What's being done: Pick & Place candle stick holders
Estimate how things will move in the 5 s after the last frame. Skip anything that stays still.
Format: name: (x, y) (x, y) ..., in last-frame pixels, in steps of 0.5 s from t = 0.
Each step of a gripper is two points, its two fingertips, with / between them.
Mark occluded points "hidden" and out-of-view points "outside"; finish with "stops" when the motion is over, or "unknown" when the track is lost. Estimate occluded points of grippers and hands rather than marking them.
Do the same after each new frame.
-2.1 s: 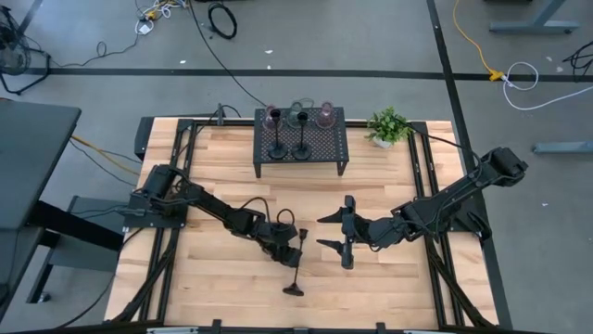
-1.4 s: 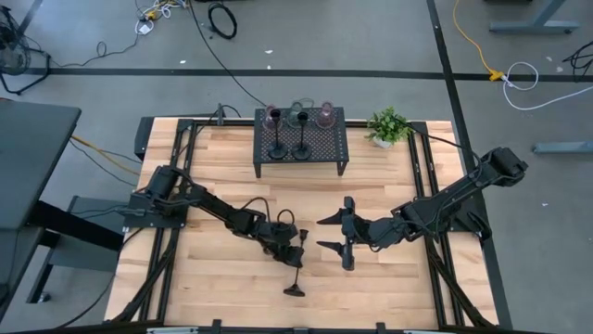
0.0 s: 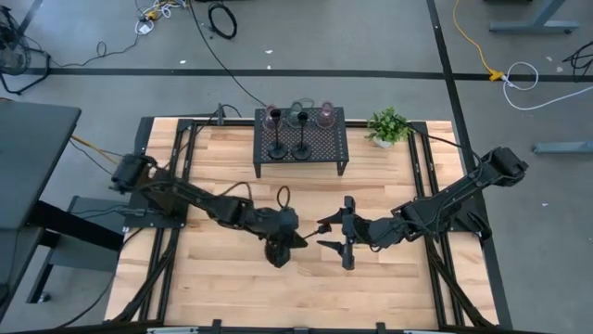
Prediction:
black candlestick holder: (296, 241) (296, 231) (296, 229) (297, 227) (301, 218) (316, 190) (329, 171) (337, 154) (342, 142) (339, 135) (332, 132)
robot's left gripper: (307, 245)/(307, 245) (307, 231)/(307, 231) (310, 232)/(310, 232) (311, 229)/(311, 229) (309, 225)/(308, 229) (289, 211)/(286, 223) (261, 188)/(260, 201) (256, 186)/(256, 198) stops
robot's right gripper: (316, 242)/(318, 223) (315, 243)/(316, 224) (301, 233)/(304, 214) (301, 223)/(302, 222) (304, 217)/(304, 217) (319, 193)/(319, 193) (336, 170)/(336, 170) (342, 149)/(342, 149) (349, 135)/(349, 135) (341, 132)/(341, 132) (329, 131)/(329, 131)

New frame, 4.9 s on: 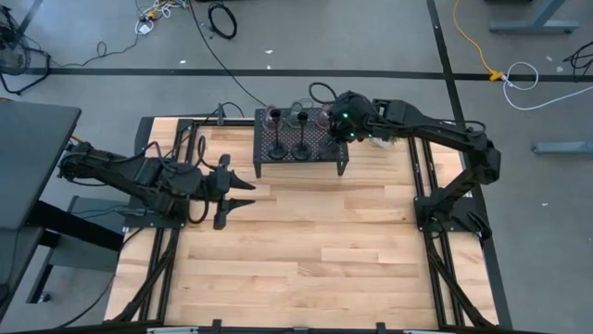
robot's right gripper: (329, 131)/(329, 131) (330, 131)/(330, 131) (330, 132)/(330, 132) (328, 132)/(328, 132) (327, 130)/(327, 130) (327, 128)/(327, 128) (326, 130)/(328, 128) (323, 131)/(329, 125) (326, 130)/(334, 122) (332, 120)/(340, 112) (345, 130)/(350, 121)

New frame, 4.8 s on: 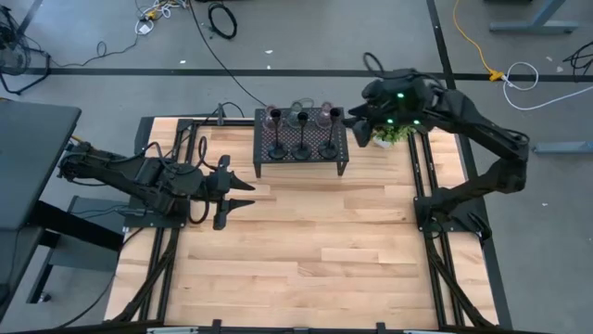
robot's left gripper: (255, 189)/(254, 201) (253, 187)/(253, 199) (249, 180)/(250, 192) (236, 182)/(237, 193) (236, 184)/(238, 194) (235, 182)/(238, 191) (235, 182)/(238, 192) (226, 174)/(228, 184) stops
robot's right gripper: (340, 122)/(347, 113) (348, 179)/(348, 166) (343, 205)/(343, 190) (352, 200)/(353, 186) (359, 193)/(360, 181) (355, 191)/(358, 181) (354, 198)/(356, 187) (368, 187)/(369, 176) (398, 171)/(396, 161) stops

